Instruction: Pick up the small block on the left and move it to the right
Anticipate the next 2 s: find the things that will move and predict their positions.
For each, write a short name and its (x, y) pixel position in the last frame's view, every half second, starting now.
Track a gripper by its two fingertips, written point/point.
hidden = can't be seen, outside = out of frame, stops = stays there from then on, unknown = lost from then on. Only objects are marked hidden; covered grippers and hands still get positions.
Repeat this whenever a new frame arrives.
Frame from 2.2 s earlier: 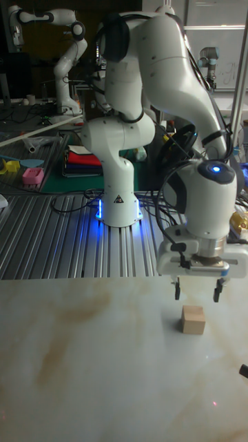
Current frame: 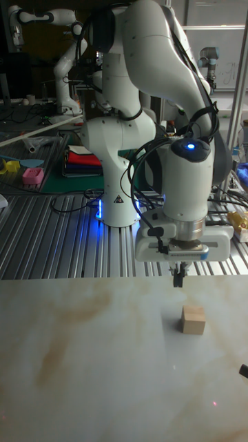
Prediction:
robot gripper: (176, 287)/(180, 287) (165, 286)/(169, 286) (153, 283)/(157, 283) (141, 280)/(146, 280) (134, 278)/(139, 278)

